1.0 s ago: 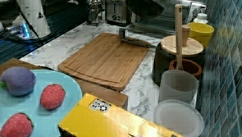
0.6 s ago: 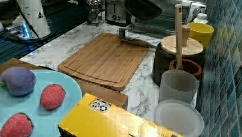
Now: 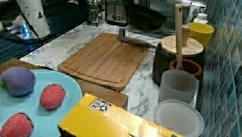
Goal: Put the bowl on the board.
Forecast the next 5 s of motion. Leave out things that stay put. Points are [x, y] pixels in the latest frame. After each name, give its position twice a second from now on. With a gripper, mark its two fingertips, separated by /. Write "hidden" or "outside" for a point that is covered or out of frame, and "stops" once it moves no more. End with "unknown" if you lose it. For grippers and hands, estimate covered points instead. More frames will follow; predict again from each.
black bowl: [146, 18] [122, 33] [107, 45] [103, 51] [102, 54] [101, 57] stops
black robot gripper: [127, 15]/[130, 14] [104, 30]/[107, 29] [88, 42]/[92, 40] [84, 46]/[89, 46] [80, 45]/[89, 46] [76, 43]/[89, 46] [74, 43]/[88, 47] stops

